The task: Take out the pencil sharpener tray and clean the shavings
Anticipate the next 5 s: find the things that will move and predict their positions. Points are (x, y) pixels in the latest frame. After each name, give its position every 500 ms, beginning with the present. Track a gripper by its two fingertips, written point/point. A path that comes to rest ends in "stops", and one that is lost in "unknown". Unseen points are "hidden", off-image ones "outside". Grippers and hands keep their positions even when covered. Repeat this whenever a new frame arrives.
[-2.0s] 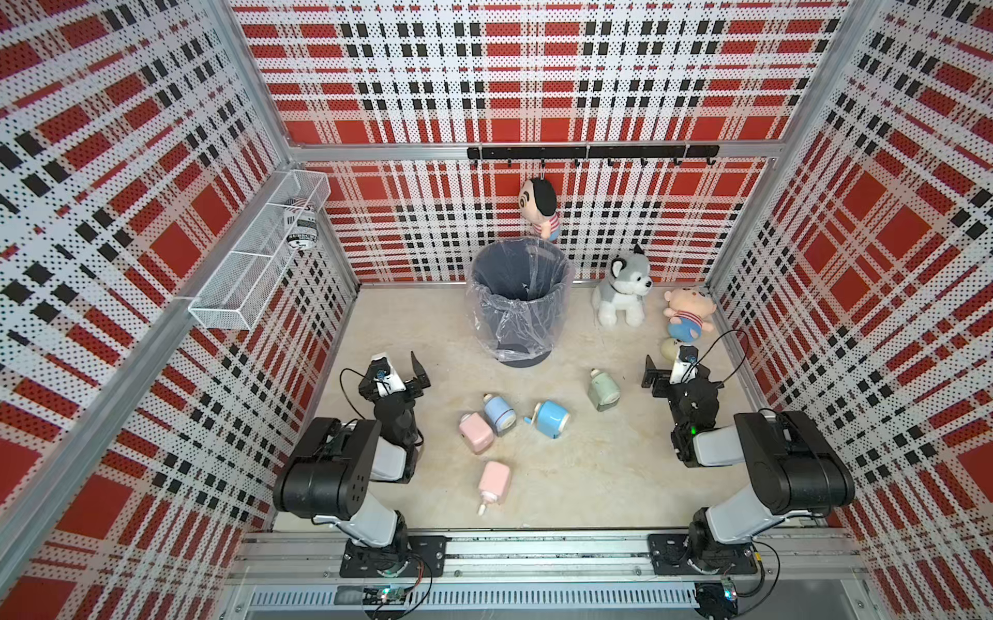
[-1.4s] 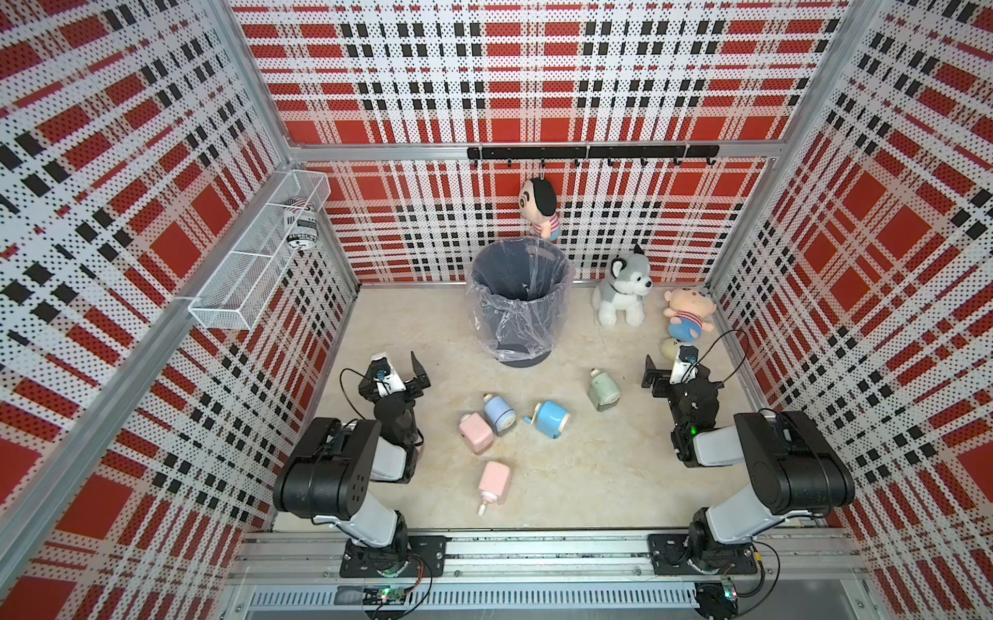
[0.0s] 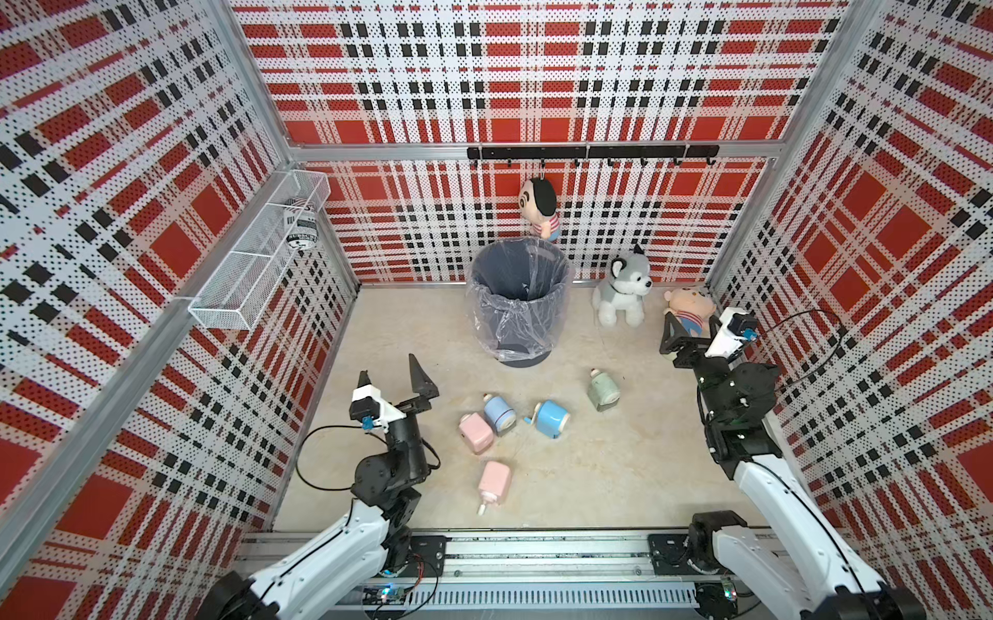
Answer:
blue pencil sharpener: (549, 419) (549, 419) (549, 419) (549, 419) (549, 419) (549, 419) (549, 419) (549, 419) (550, 419) (544, 412) (523, 395)
robot's left gripper: (366, 371)/(413, 356) (377, 372)/(409, 363) (420, 378)/(443, 361) (494, 385)/(528, 370) (525, 401)/(560, 378) (536, 415)/(568, 389) (532, 421)/(561, 398) (540, 422)/(561, 405) (544, 423)/(564, 408) (536, 414)/(555, 398) (504, 392)/(522, 372)
robot's right gripper: (667, 315)/(708, 318) (657, 350)/(693, 353) (629, 376)/(656, 378) (589, 400)/(617, 393) (604, 396)/(638, 394) (610, 398)/(645, 397) (609, 398)/(644, 397) (609, 398)/(644, 397) (608, 398)/(643, 397) (592, 408)/(623, 400) (556, 436)/(587, 410)

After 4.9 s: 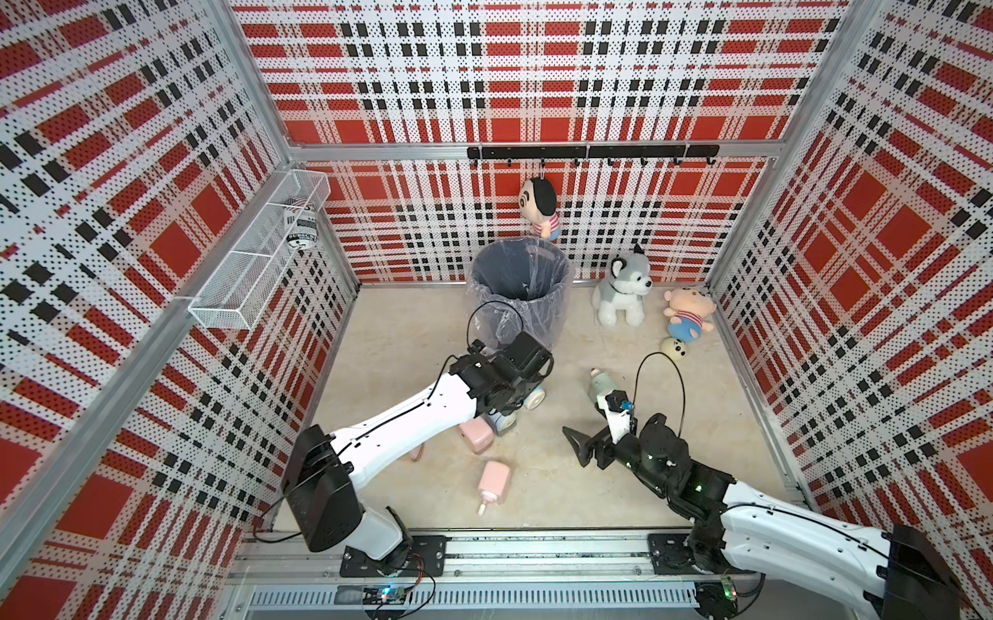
robot's right gripper: (564, 429)/(595, 406) (528, 438)/(558, 407) (520, 435)/(545, 406) (517, 425)/(537, 402) (518, 420)/(537, 400) (516, 420)/(536, 399) (518, 420)/(535, 401) (522, 423)/(539, 405) stops

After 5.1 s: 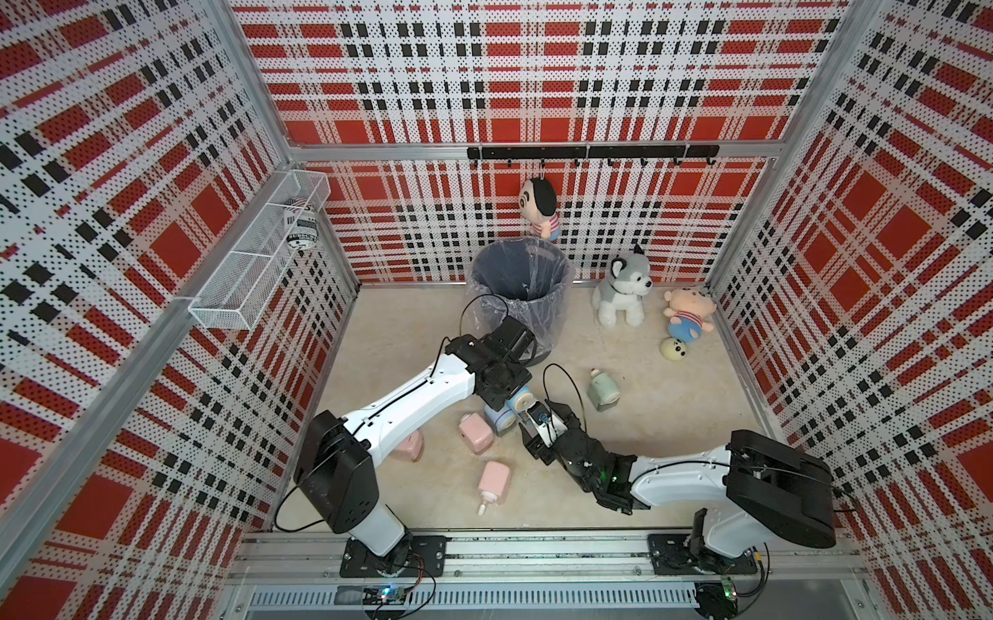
blue pencil sharpener: (518, 397) (518, 397) (518, 395) (524, 387) (536, 395) (540, 401) stops
translucent shavings tray: (523, 408) (523, 408) (524, 408) (543, 413) (568, 413) (580, 412) (582, 412) (580, 406) (561, 371) (524, 321) (511, 279)
robot's left gripper: (503, 399)/(521, 380) (503, 399)/(522, 380) (504, 399)/(523, 381) (509, 389)/(527, 371) (529, 392)/(548, 378) (528, 403)/(547, 389) (528, 407)/(557, 387) (508, 388)/(542, 360) (442, 374)/(474, 347) (434, 381)/(469, 367) (439, 372)/(476, 363)
robot's right gripper: (520, 425)/(545, 403) (521, 421)/(544, 401) (522, 421)/(541, 404) (538, 429)/(558, 413) (566, 425)/(588, 413) (574, 424)/(597, 414) (575, 424)/(598, 414) (572, 417)/(595, 408) (550, 378)/(574, 370) (512, 317)/(538, 311) (501, 276)/(524, 278)

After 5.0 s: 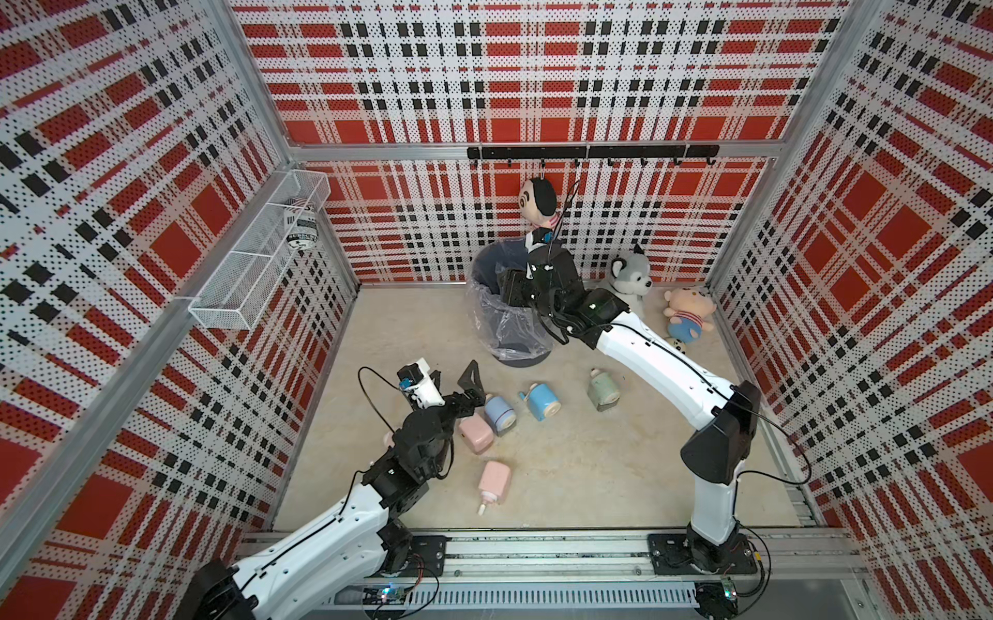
robot's left gripper: (439, 372)/(476, 363) (439, 371)/(475, 362) (437, 373)/(474, 364) (438, 375)/(475, 366) (438, 374)/(475, 366) (439, 375)/(476, 367) (441, 375)/(478, 367) (448, 374)/(487, 370) (460, 377)/(500, 378) stops
robot's right gripper: (501, 276)/(524, 278) (505, 259)/(520, 276) (503, 257)/(507, 281) (507, 242)/(502, 268) (507, 259)/(502, 283) (508, 253)/(503, 278) (517, 264)/(511, 289) (516, 265)/(511, 289) (518, 247)/(511, 272) (520, 263)/(514, 287) (522, 259)/(515, 283)

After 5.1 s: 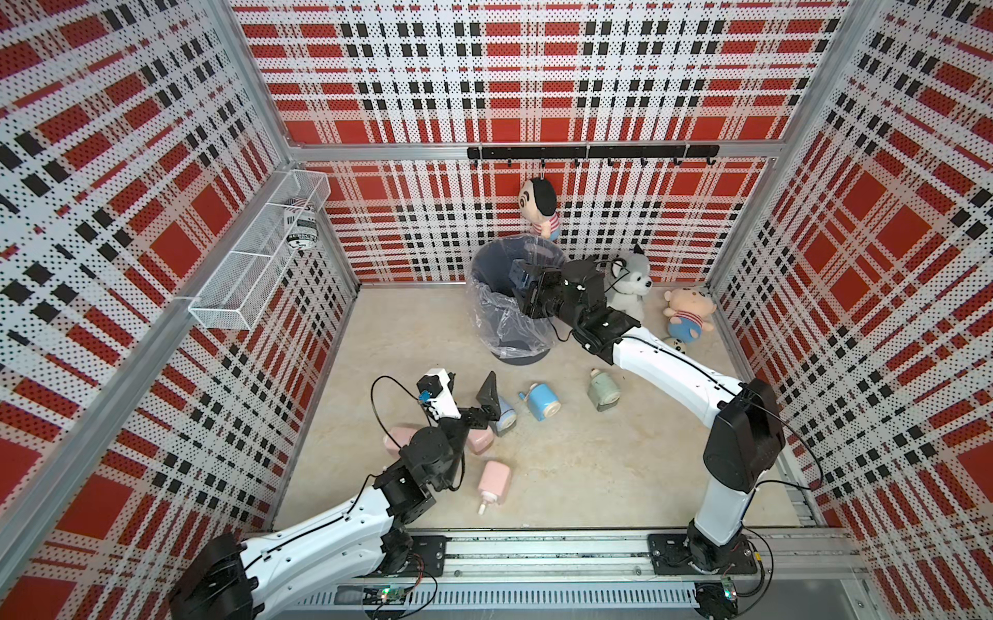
translucent shavings tray: (520, 274) (520, 273) (520, 274) (528, 277) (563, 302) (593, 364) (582, 425) (571, 439) (562, 438) (555, 432) (556, 432)
robot's left gripper: (454, 375)/(495, 374) (456, 375)/(496, 375) (456, 375)/(496, 375) (459, 375)/(499, 376) (475, 373)/(514, 379) (499, 369)/(534, 376) (513, 376)/(546, 383) (515, 377)/(548, 386) (520, 382)/(554, 391) (518, 380)/(552, 390) (512, 373)/(547, 381)
robot's right gripper: (522, 263)/(515, 287) (522, 255)/(515, 279) (521, 257)/(515, 282) (522, 265)/(517, 289) (560, 282)/(571, 301) (591, 367)/(611, 371) (574, 433)/(594, 426) (565, 453)/(585, 444) (555, 449)/(575, 439) (549, 446)/(569, 436) (543, 446)/(569, 432)

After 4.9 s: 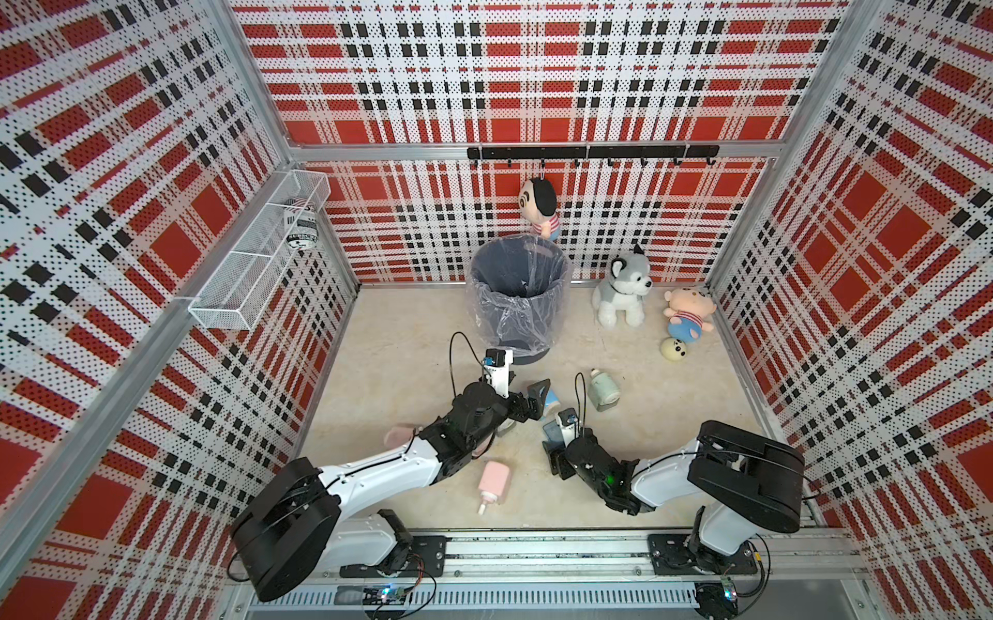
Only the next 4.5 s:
robot's left gripper: (514, 374)/(549, 383) (504, 366)/(540, 375) (474, 359)/(511, 363) (463, 378)/(496, 371) (485, 427)/(524, 425) (479, 453)/(521, 455) (480, 466)/(522, 470) (483, 481)/(525, 487) (495, 488)/(537, 494) (491, 490)/(533, 495)
robot's right gripper: (544, 445)/(569, 433) (541, 446)/(574, 429) (562, 430)/(597, 415) (578, 407)/(615, 396) stops

